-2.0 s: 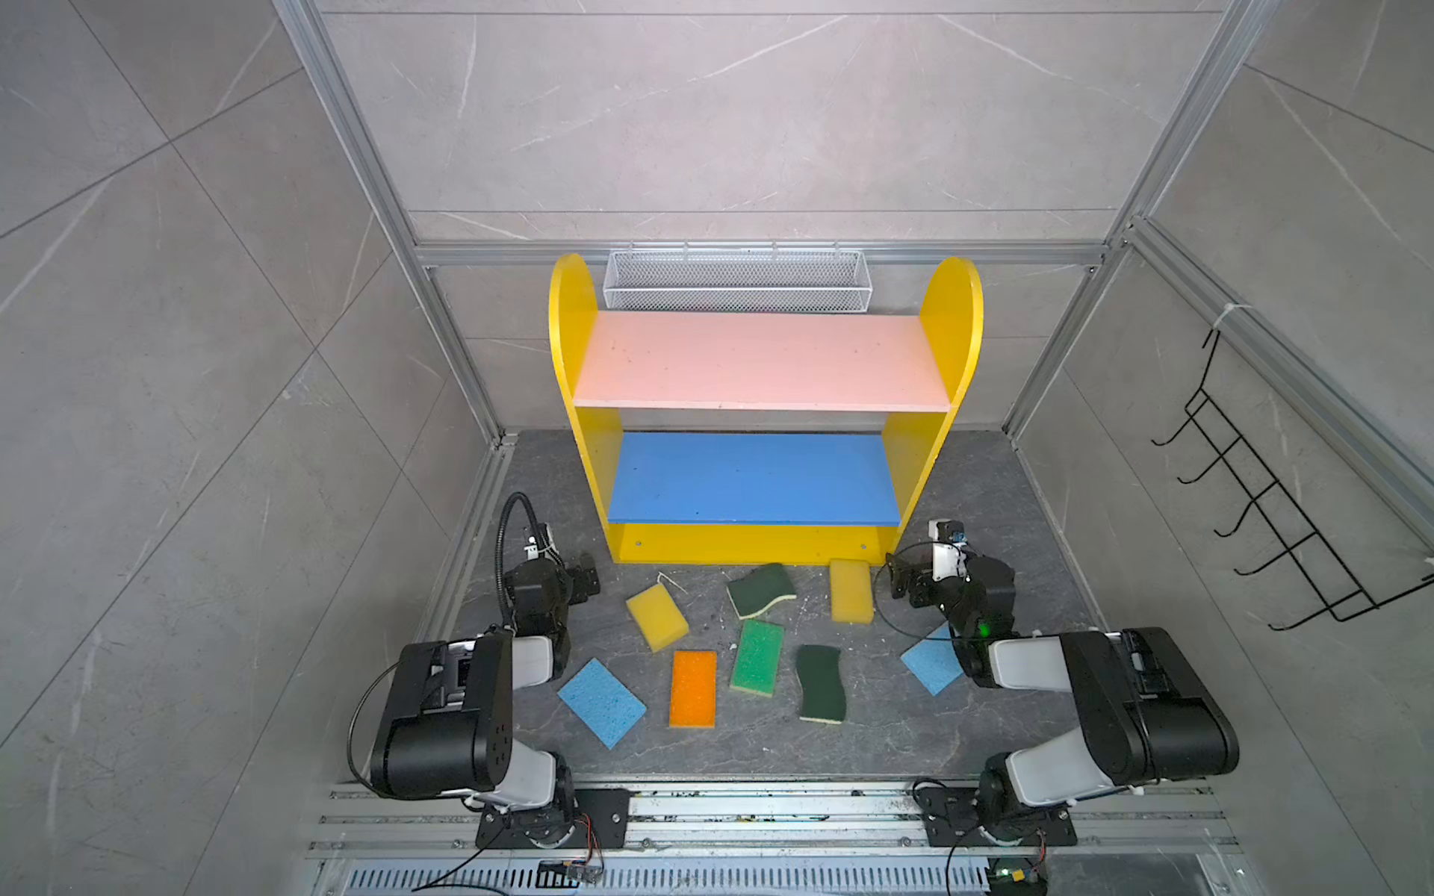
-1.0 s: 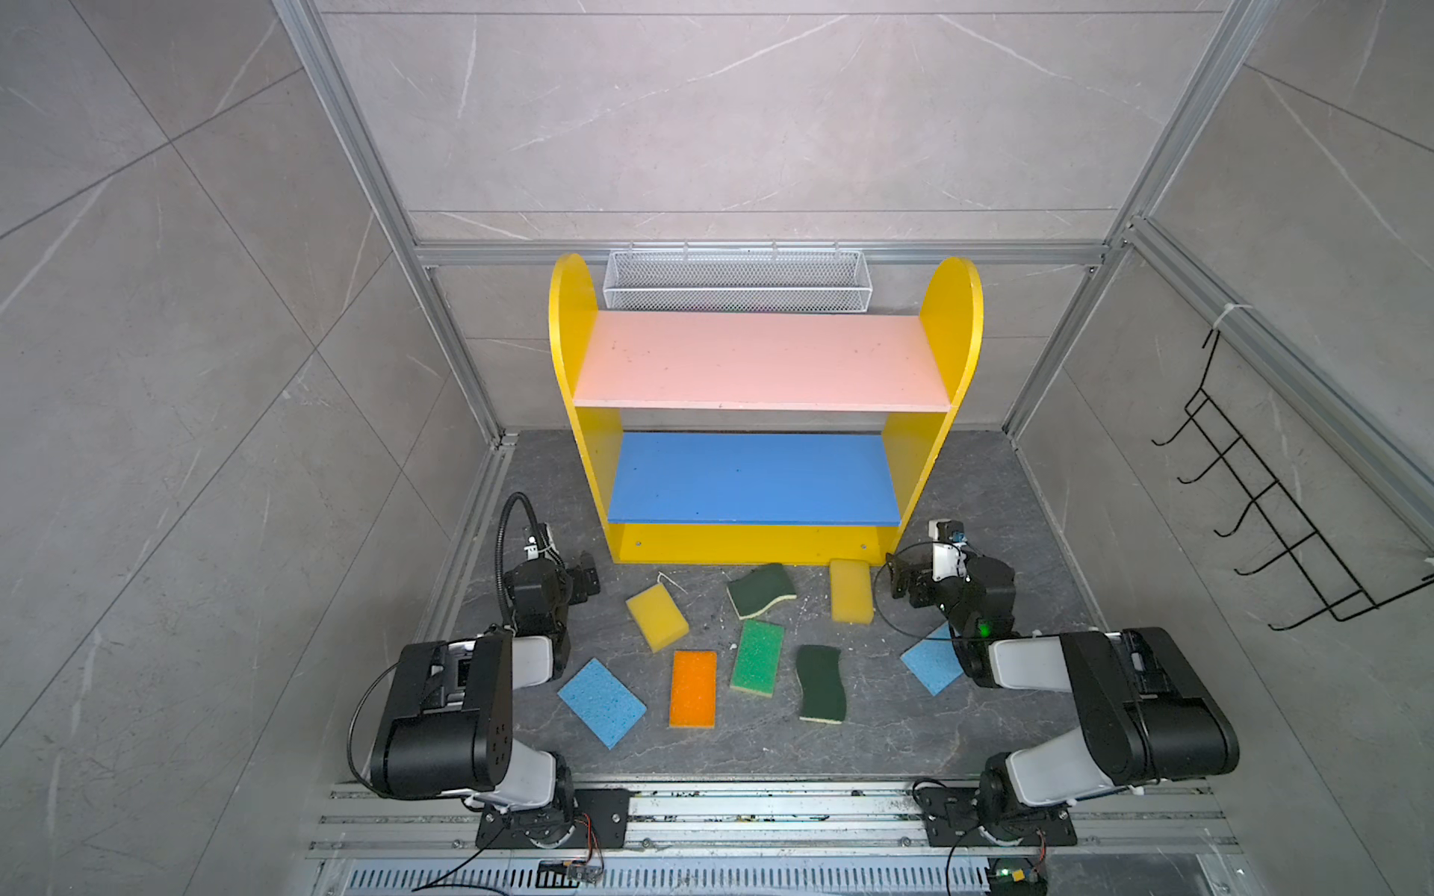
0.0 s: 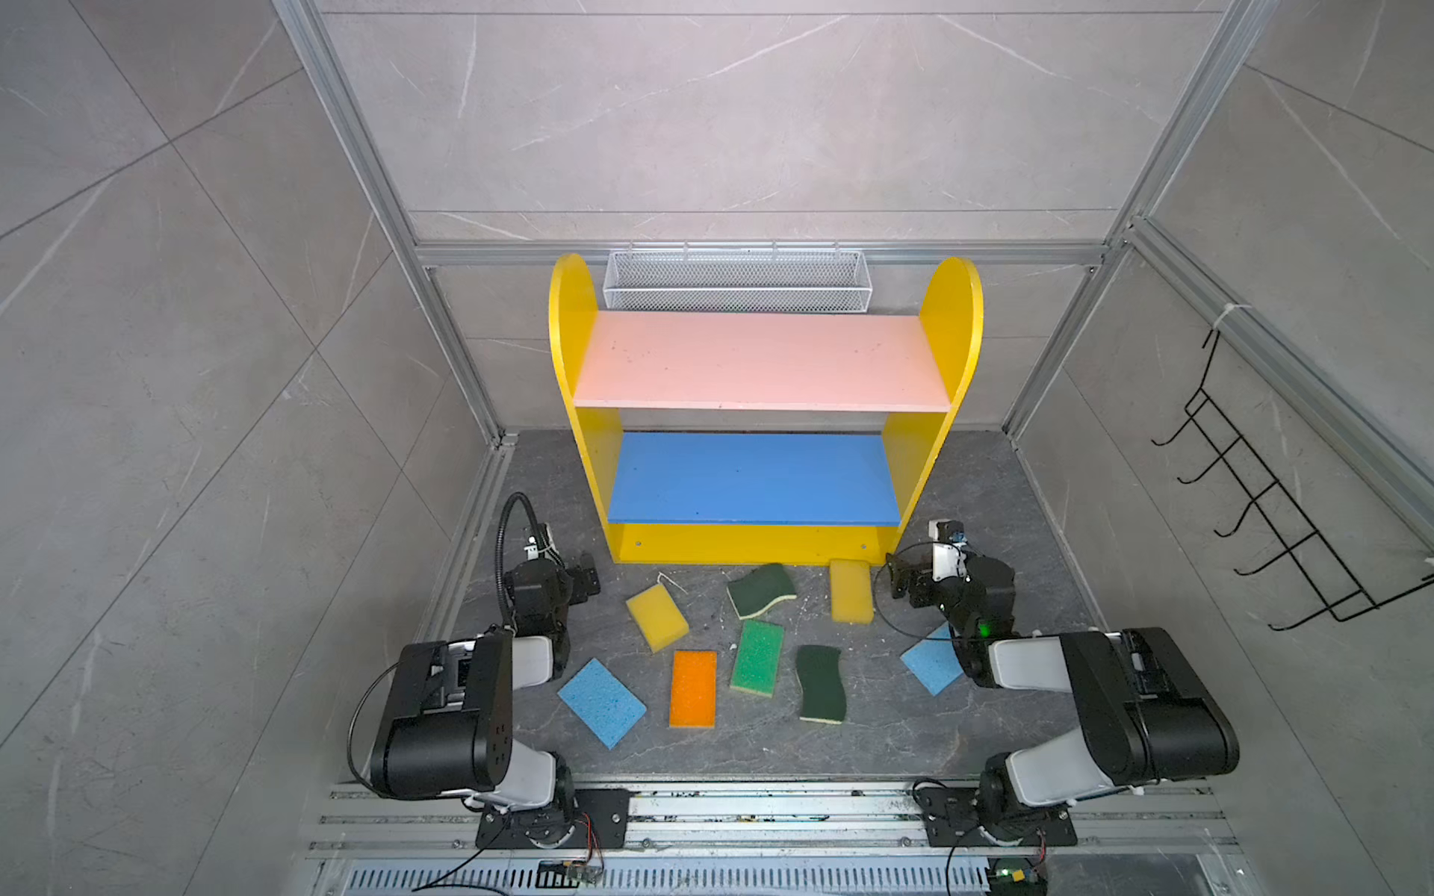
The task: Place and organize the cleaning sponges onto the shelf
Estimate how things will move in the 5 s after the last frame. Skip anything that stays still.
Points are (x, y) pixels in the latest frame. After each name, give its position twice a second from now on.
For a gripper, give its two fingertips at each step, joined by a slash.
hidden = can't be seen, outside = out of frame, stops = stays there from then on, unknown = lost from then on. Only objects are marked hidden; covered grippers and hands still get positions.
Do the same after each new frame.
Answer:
robot's left gripper: (531, 565)/(585, 555) (529, 544)/(584, 535) (523, 551)/(581, 534) (514, 571)/(574, 548) (519, 593)/(578, 568) (522, 600)/(580, 574) (525, 601)/(583, 576) stops
robot's right gripper: (887, 556)/(936, 548) (893, 543)/(943, 537) (905, 540)/(959, 543) (936, 569)/(992, 592) (951, 617)/(1007, 656) (942, 643)/(996, 684) (911, 652)/(964, 691) (899, 650)/(951, 689) stops

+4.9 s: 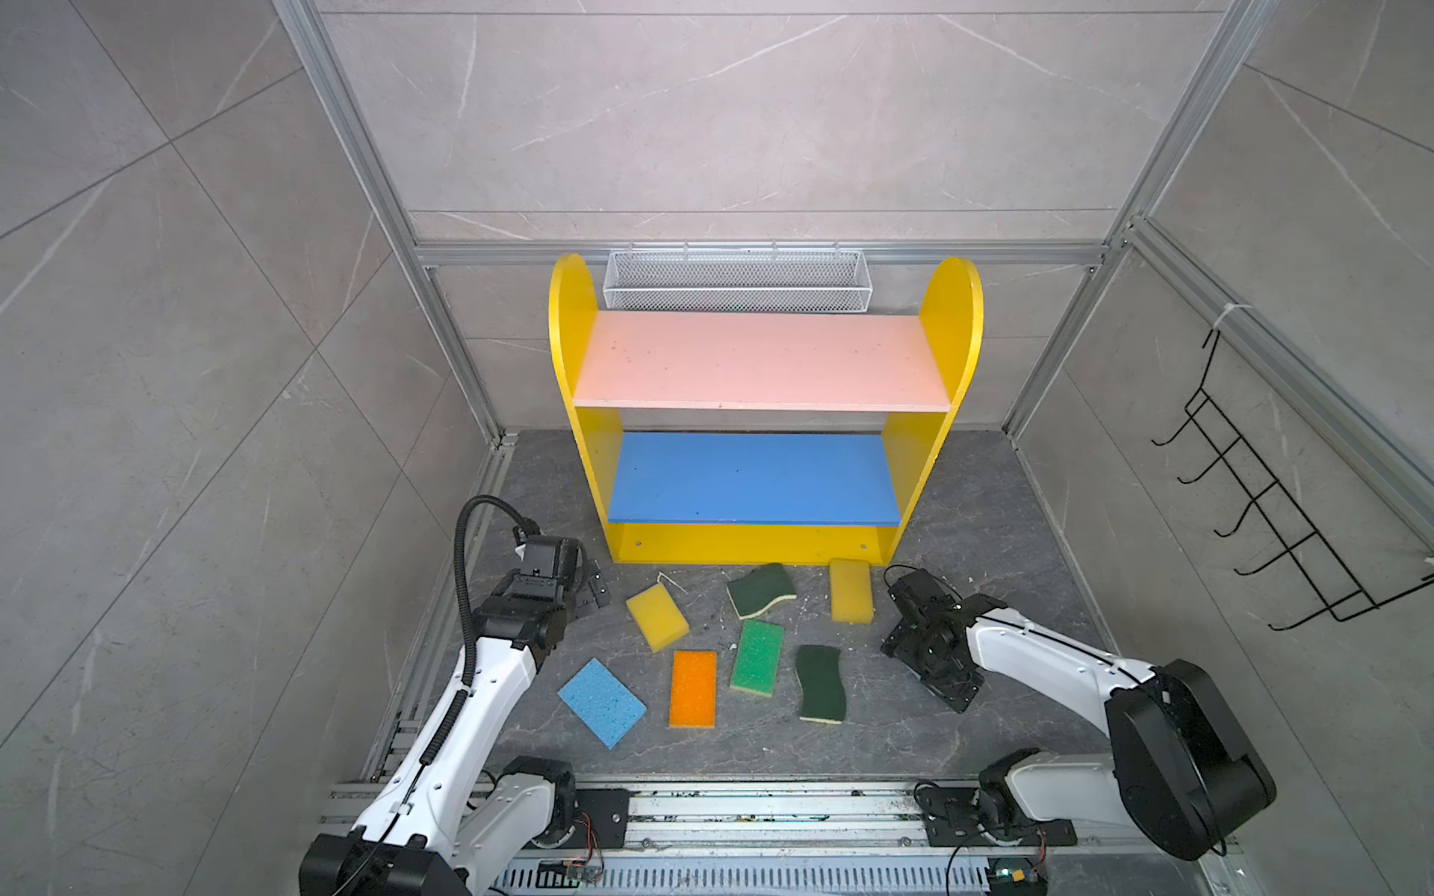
blue sponge: hidden hidden hidden hidden (932, 650) (925, 665) (924, 665) (925, 665) (922, 665) (907, 643) (874, 593)
robot's left gripper: (534, 605)/(591, 581) (535, 605)/(592, 581) (534, 600)/(591, 577) (526, 595)/(585, 571) (523, 595)/(583, 570) (522, 597)/(582, 572) (525, 598)/(584, 574) (528, 600)/(587, 577) (527, 600)/(587, 577) (523, 593)/(584, 569) (514, 582)/(577, 558)
robot's right gripper: (898, 655)/(948, 695) (908, 660)/(948, 693) (908, 662)/(947, 690) (897, 657)/(933, 677) (898, 662)/(936, 680) (888, 677)/(932, 698) (885, 666)/(941, 692) (892, 667)/(941, 688) (895, 668)/(932, 684) (890, 659)/(927, 672) (846, 632)/(886, 636)

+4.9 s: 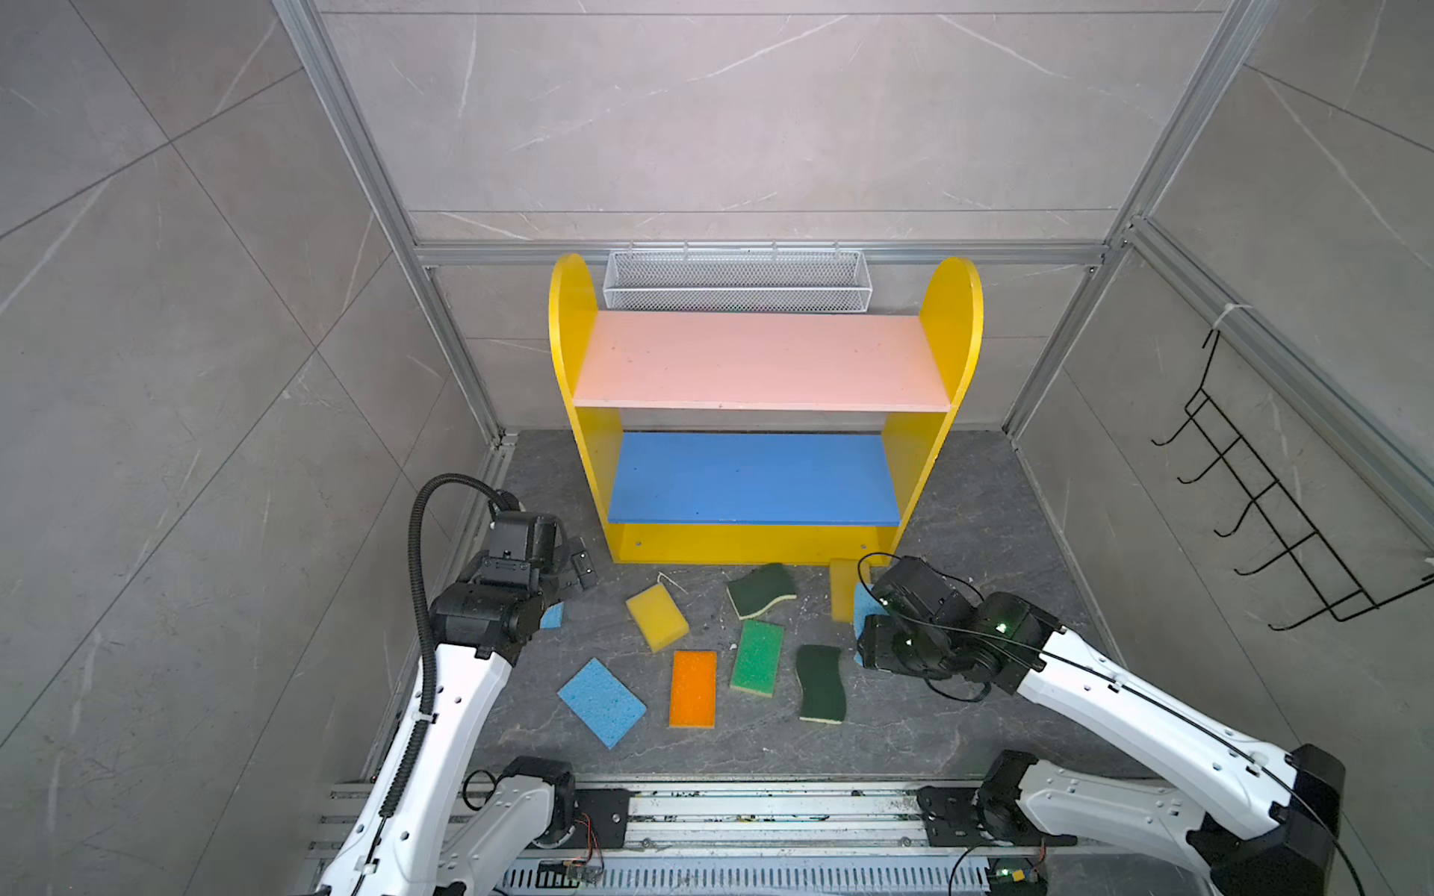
blue sponge: (881, 612) (856, 543) (856, 472) (876, 399) (893, 337) (886, 340) (878, 346) (874, 352) stops
robot's left gripper: (516, 583)/(578, 559) (507, 575)/(572, 549) (501, 546)/(569, 521) (494, 515)/(564, 492) (498, 510)/(568, 488) stops
robot's right gripper: (861, 646)/(900, 652) (821, 586)/(863, 585) (837, 491)/(886, 485) (871, 393)/(920, 393) (870, 364)/(917, 365) (862, 366)/(908, 366) (852, 369)/(906, 367) (855, 370)/(912, 368) (854, 370)/(904, 368) (847, 370)/(902, 367) (841, 372)/(898, 369)

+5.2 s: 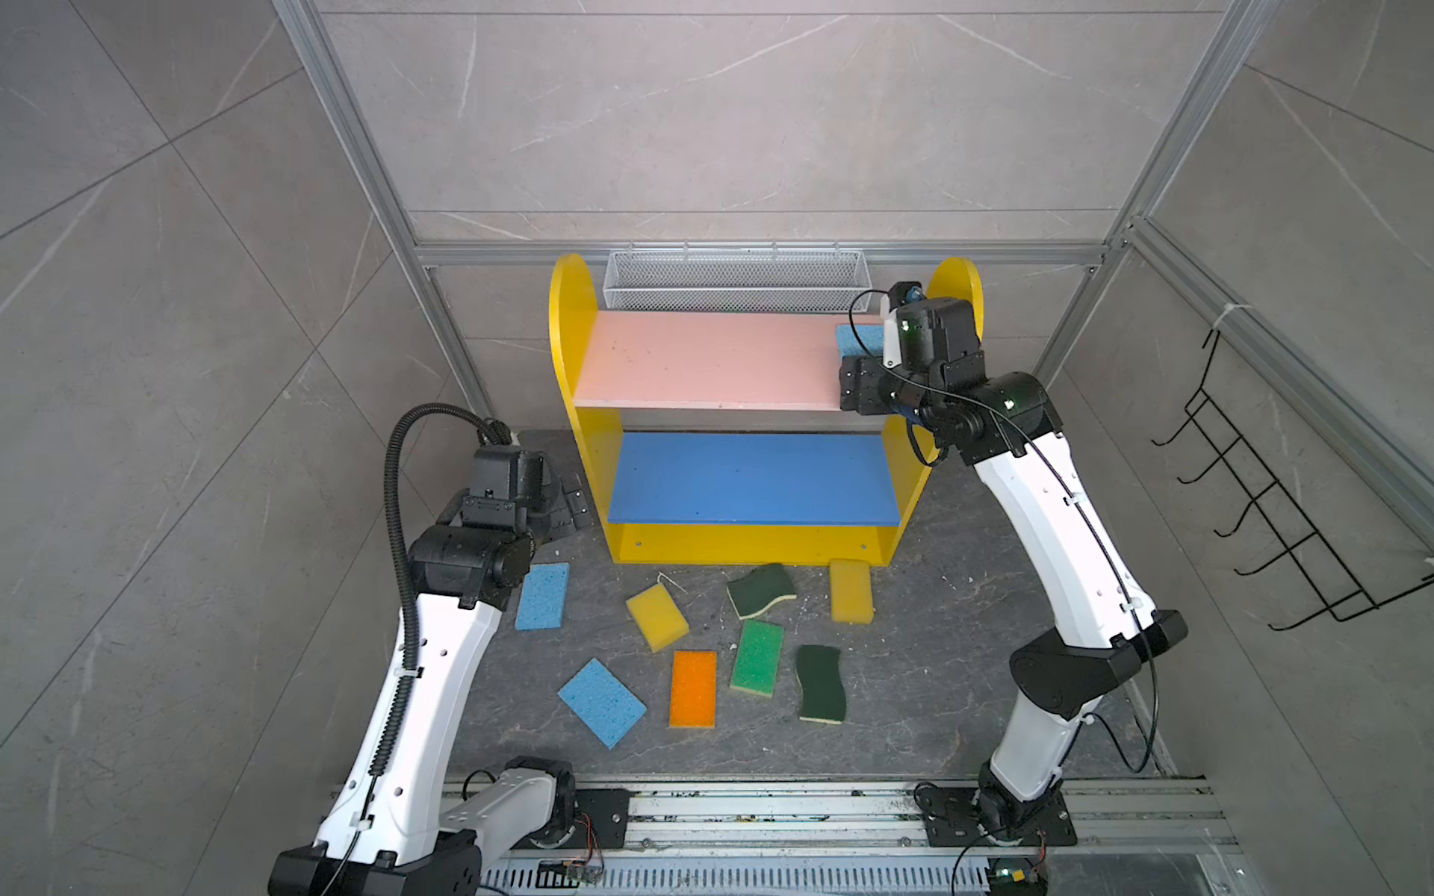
robot's left gripper: (505, 516)/(573, 494) (500, 530)/(569, 509) (501, 541)/(570, 521) (503, 541)/(571, 521) (506, 541)/(573, 522) (506, 541)/(573, 522) (507, 544)/(574, 524) stops
robot's right gripper: (842, 374)/(899, 371) (864, 388)/(928, 384) (863, 393)/(933, 388) (852, 382)/(921, 376) (838, 382)/(902, 374) (840, 384)/(903, 376) (841, 389)/(903, 380) (855, 402)/(919, 391) (875, 417)/(941, 406) (853, 412)/(917, 402) (847, 397)/(912, 388)

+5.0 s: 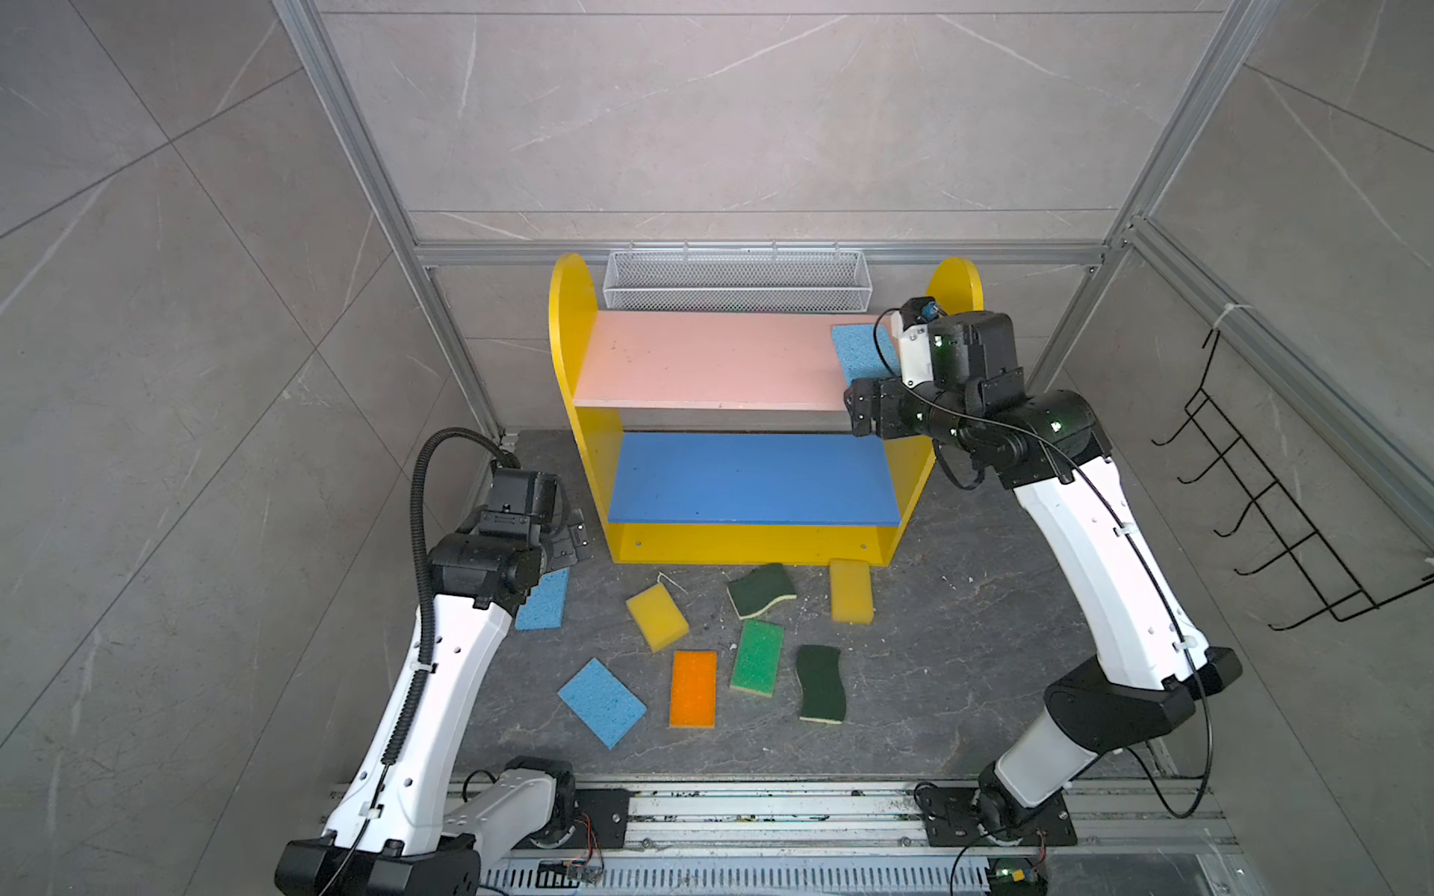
robot's left gripper: (503, 553)/(571, 534) (508, 546)/(574, 528) (511, 543)/(576, 525) (511, 545)/(577, 526) (509, 548)/(575, 530) (507, 548)/(574, 529) (499, 563)/(568, 543) (517, 625)/(581, 603) (533, 669)/(591, 639) (528, 660)/(584, 630) (513, 617)/(572, 608)
robot's right gripper: (847, 397)/(912, 388) (844, 387)/(911, 378) (839, 375)/(900, 367) (850, 370)/(902, 368) (847, 369)/(907, 368) (849, 383)/(913, 381) (851, 447)/(917, 439) (845, 566)/(901, 557) (824, 600)/(875, 596) (816, 613)/(865, 611) (808, 613)/(856, 611)

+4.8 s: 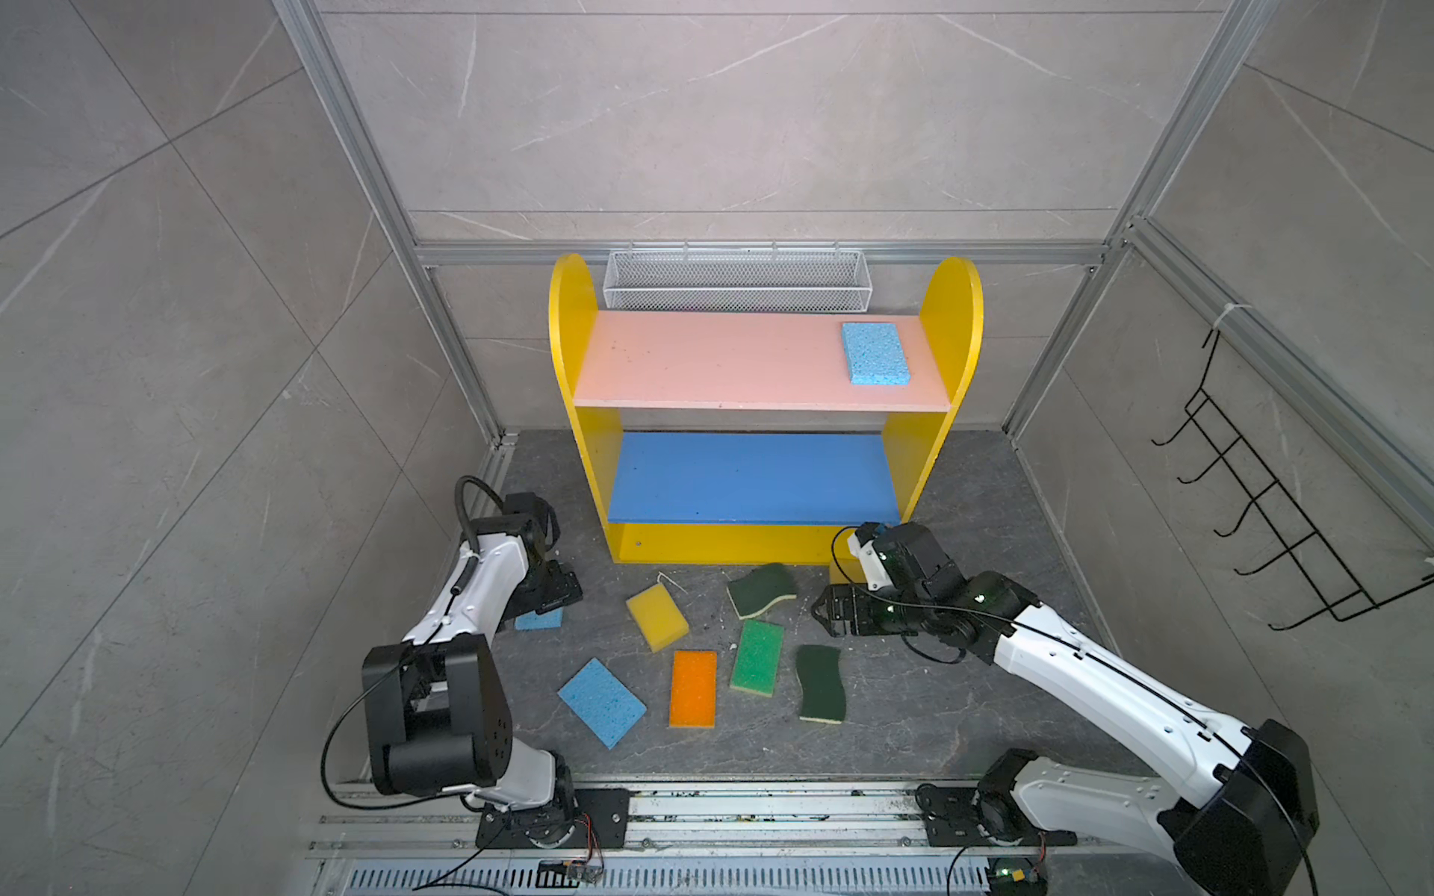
blue sponge: (542, 596) (542, 596) (542, 596) (543, 596) (544, 596) (513, 556) (496, 505) (542, 421) (589, 387) (635, 352) (658, 337)
robot's left gripper: (507, 627)/(565, 605) (509, 609)/(566, 605) (518, 614)/(572, 609) (521, 609)/(573, 603) (527, 609)/(566, 603) (511, 604)/(550, 595) (469, 530)/(518, 520) (512, 448)/(567, 445) (588, 389)/(636, 388) (621, 351)/(665, 348) (643, 356)/(687, 354)

